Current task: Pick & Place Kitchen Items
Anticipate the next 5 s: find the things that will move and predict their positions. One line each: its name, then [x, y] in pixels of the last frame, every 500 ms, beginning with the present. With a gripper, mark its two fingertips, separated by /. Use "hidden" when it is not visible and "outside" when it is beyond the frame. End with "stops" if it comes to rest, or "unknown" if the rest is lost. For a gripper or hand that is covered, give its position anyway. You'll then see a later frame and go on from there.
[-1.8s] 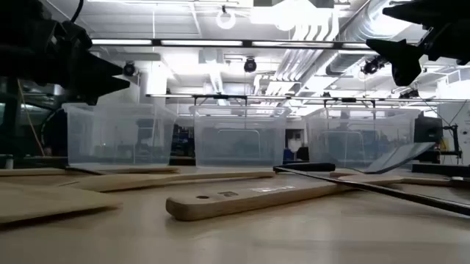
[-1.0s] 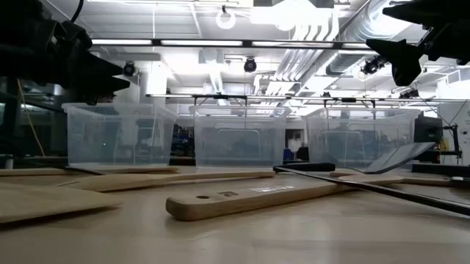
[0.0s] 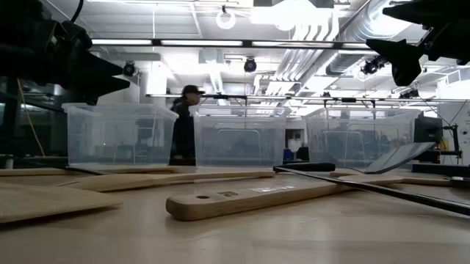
robot's right gripper: [383, 14]/[367, 41] [383, 14]/[367, 41] [383, 14]/[367, 41] [383, 13]/[367, 41] [383, 13]/[367, 41] [383, 11]/[367, 40] [361, 21]/[353, 47] [335, 46]/[337, 66] [327, 77]/[328, 98] [307, 104]/[314, 119] [331, 144]/[333, 144]

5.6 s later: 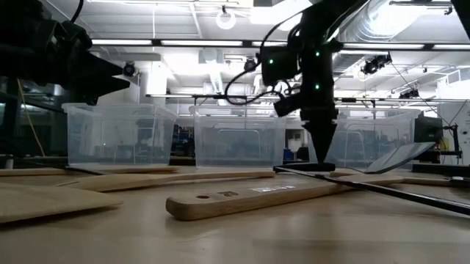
metal spatula with black handle: [356, 162] [357, 162] [357, 162] [359, 162] [358, 142] [342, 95] [334, 60] [347, 67] [352, 91] [355, 112] [355, 131]
robot's right gripper: [325, 160]/[324, 155] [324, 172]/[320, 167] [325, 182]/[322, 179] [324, 182]/[322, 180] [317, 145]/[317, 145] [300, 71]/[303, 74] [310, 32]/[315, 35] [336, 42]/[343, 44] [357, 67]/[365, 69] [370, 91]/[377, 94] [364, 110]/[372, 114]

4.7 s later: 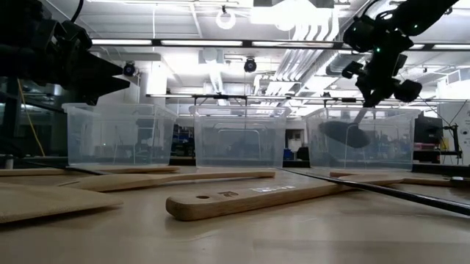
metal spatula with black handle: [355, 121] [355, 138] [354, 142] [352, 145] stops
robot's right gripper: [369, 100]/[375, 103] [362, 113]/[372, 118] [358, 101]/[373, 109] [355, 82]/[371, 90] [343, 67]/[360, 74] [349, 75]/[364, 87] [375, 87]/[396, 99] [405, 109]/[438, 115] [430, 135]/outside [422, 157]/[466, 158] [434, 178]/outside

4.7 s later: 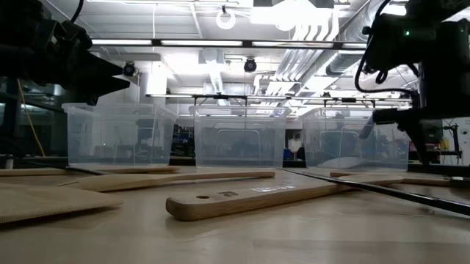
small kitchen knife: [460, 181] [460, 181] [459, 181] [457, 180] [454, 180] [446, 178] [426, 170] [366, 146] [305, 100] [283, 70] [272, 54]
robot's right gripper: [430, 171]/outside [434, 180]/outside [445, 187]/outside [454, 188]/[464, 188] [454, 188]/[460, 188] [441, 181]/[446, 181] [400, 172]/[404, 173] [344, 147]/[346, 149] [286, 91]/[288, 93] [268, 52]/[268, 53] [266, 46]/[267, 47]

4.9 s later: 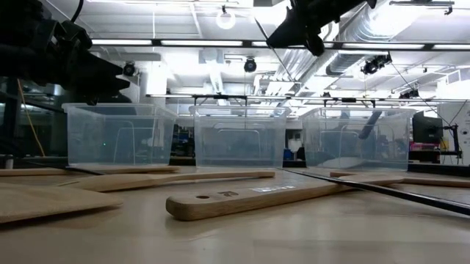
small kitchen knife: [274, 50] [262, 69] [251, 88] [247, 104] [247, 110] [243, 139] [240, 161] stops
robot's right gripper: [268, 44]/[269, 46] [250, 51]/[251, 52] [244, 78]/[245, 78] [242, 98]/[243, 97] [242, 105]/[243, 105] [243, 106]/[244, 106] [240, 104]/[245, 104] [244, 76]/[251, 79] [274, 63]/[281, 70] [312, 62]/[319, 70] [358, 85]/[370, 93]

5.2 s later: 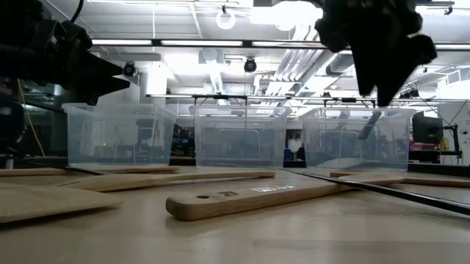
long knife with black handle: [382, 190] [382, 190] [382, 190] [382, 190] [391, 190] [390, 187] [394, 162] [369, 113] [316, 78] [282, 64] [261, 51]
robot's right gripper: [366, 100]/[383, 110] [359, 145]/[383, 156] [349, 181]/[374, 187] [345, 187]/[372, 189] [358, 190]/[374, 190] [371, 192]/[375, 192] [377, 177]/[380, 177] [332, 109]/[335, 111] [296, 77]/[297, 79] [275, 62]/[276, 63] [261, 53]/[262, 54]

